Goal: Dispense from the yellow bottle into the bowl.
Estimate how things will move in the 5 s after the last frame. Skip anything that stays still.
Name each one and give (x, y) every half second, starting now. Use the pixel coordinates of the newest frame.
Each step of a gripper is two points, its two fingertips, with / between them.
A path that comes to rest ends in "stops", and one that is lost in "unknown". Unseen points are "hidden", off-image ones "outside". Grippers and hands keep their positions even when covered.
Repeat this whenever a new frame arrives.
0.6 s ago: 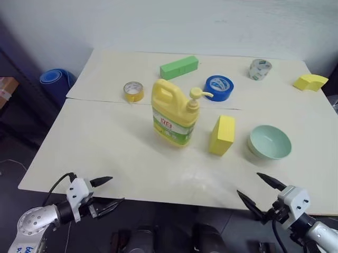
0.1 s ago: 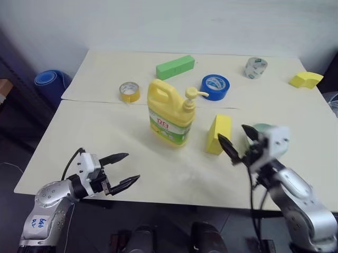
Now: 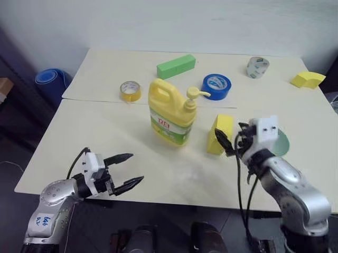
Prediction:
yellow foam block: (220, 134) (219, 133) (217, 132) (224, 124) (221, 120) (223, 119) (222, 117) (232, 110) (283, 94) (312, 133) (301, 134)
mint green bowl: (268, 141) (266, 140) (264, 139) (262, 138) (261, 137) (263, 138) (261, 138) (263, 138) (266, 139) (262, 136) (265, 138)
yellow pump bottle: (173, 113) (171, 113) (169, 113) (166, 113) (165, 113) (168, 113) (166, 113) (167, 113) (170, 113) (164, 113) (168, 113)
left gripper: (134, 154)/(144, 177) (139, 155)/(149, 178) (144, 155)/(154, 179) (147, 151)/(157, 174) (150, 149)/(160, 172) (152, 150)/(163, 172) (154, 147)/(165, 170) (154, 146)/(165, 168) (158, 143)/(168, 167) (171, 139)/(179, 168) (170, 143)/(179, 171)
right gripper: (215, 129)/(238, 123) (214, 127)/(232, 123) (213, 126)/(226, 123) (256, 101)/(259, 100) (248, 113)/(257, 105) (211, 133)/(226, 117) (216, 125)/(225, 113) (227, 115)/(236, 107) (277, 97)/(287, 90) (307, 129)/(317, 123) (313, 123)/(329, 116)

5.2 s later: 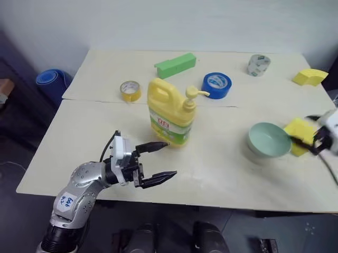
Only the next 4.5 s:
mint green bowl: (269, 140) (270, 141) (258, 131) (244, 120) (233, 114) (227, 112) (226, 111) (226, 112) (232, 128) (238, 140)
left gripper: (170, 144)/(177, 172) (167, 142)/(176, 169) (165, 113)/(174, 137) (164, 77)/(172, 97) (190, 70)/(194, 80) (216, 77)/(217, 80) (216, 80)/(217, 83) (214, 84)/(215, 86) (191, 67)/(192, 69) (164, 76)/(165, 79)
right gripper: (289, 137)/(306, 117) (246, 145)/(266, 133) (231, 142)/(247, 133) (223, 135)/(234, 129) (217, 134)/(224, 128) (212, 134)/(219, 127) (210, 132)/(217, 125) (210, 132)/(216, 125) (218, 143)/(225, 138) (224, 152)/(231, 148)

